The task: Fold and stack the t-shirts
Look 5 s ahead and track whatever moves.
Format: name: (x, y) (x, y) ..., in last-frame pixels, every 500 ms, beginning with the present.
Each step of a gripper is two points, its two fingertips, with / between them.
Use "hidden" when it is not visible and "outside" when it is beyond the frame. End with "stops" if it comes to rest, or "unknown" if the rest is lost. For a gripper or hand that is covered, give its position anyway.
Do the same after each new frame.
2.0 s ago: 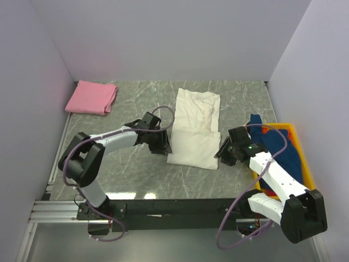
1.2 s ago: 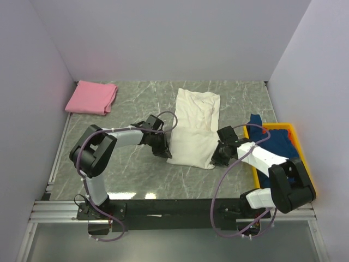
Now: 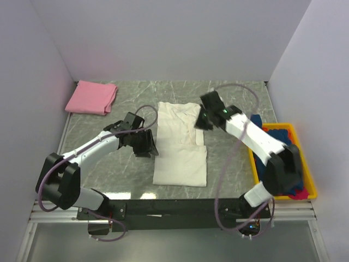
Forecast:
robot's right gripper: (196, 127)/(196, 127) (185, 119)/(185, 119) (189, 121)/(189, 121) (194, 125)/(194, 125) (195, 121)/(195, 121) (189, 128)/(189, 128) (193, 132)/(194, 132) (201, 133)/(202, 133) (205, 130)/(206, 130) (191, 123)/(191, 124) (206, 123)/(207, 124)

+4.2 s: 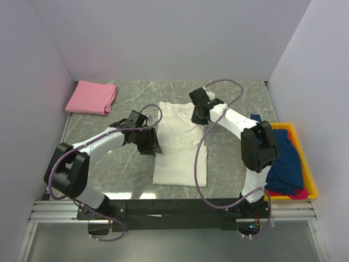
cream white t-shirt: (181, 145) (181, 145) (185, 143) (185, 143) (185, 143) (185, 143) (185, 143) (185, 147) (186, 144) (188, 133) (189, 129)
robot's left gripper: (155, 154)/(161, 152) (155, 154)/(161, 152) (154, 154)/(163, 152) (149, 165)/(160, 161) (151, 174)/(161, 171) (153, 178)/(160, 175) (154, 178)/(157, 177) (156, 177)/(156, 177) (159, 176)/(159, 176) (164, 138)/(164, 138) (170, 112)/(170, 112)
robot's right gripper: (197, 123)/(197, 123) (195, 125)/(196, 125) (208, 125)/(208, 125) (211, 132)/(214, 134) (206, 166)/(212, 169) (203, 184)/(210, 188) (201, 184)/(205, 188) (203, 186)/(203, 186) (206, 178)/(206, 178) (215, 141)/(215, 141) (213, 119)/(213, 119)

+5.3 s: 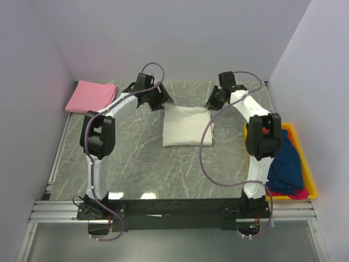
cream white t-shirt: (187, 126) (187, 126) (187, 126) (187, 126) (187, 127) (187, 127) (187, 127) (184, 125) (158, 114) (141, 108) (128, 104)
robot's left gripper: (164, 108)/(173, 102) (153, 103)/(161, 98) (178, 123)/(182, 122) (185, 147)/(187, 146) (177, 131)/(180, 129) (157, 128)/(168, 121) (161, 124)/(170, 119) (171, 124)/(171, 124) (144, 109)/(144, 109) (126, 105)/(126, 105) (111, 94)/(111, 94)
robot's right gripper: (205, 107)/(208, 108) (207, 114)/(212, 117) (205, 144)/(208, 145) (205, 143)/(207, 144) (187, 107)/(189, 109) (189, 115)/(191, 117) (188, 114)/(190, 116) (188, 106)/(189, 109) (189, 90)/(192, 93) (170, 113)/(177, 116) (170, 124)/(177, 127)

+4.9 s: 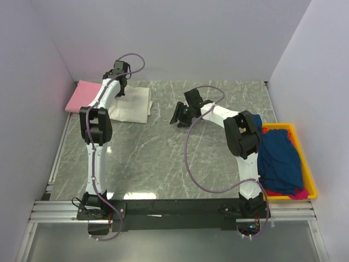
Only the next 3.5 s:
cream white t-shirt: (130, 105) (114, 98) (107, 95) (104, 90) (97, 86) (93, 94) stops
robot's left gripper: (114, 96)/(114, 96) (100, 86)/(100, 86) (97, 79)/(97, 79) (94, 72)/(94, 72) (90, 68)/(90, 68) (60, 74)/(78, 74) (70, 68)/(88, 65) (131, 97)/(148, 92)
robot's right gripper: (170, 123)/(177, 126) (166, 125)/(172, 127) (166, 125)/(172, 127) (165, 125)/(172, 127) (166, 126)/(172, 128) (165, 128)/(172, 129) (169, 126)/(176, 127) (181, 115)/(188, 116)

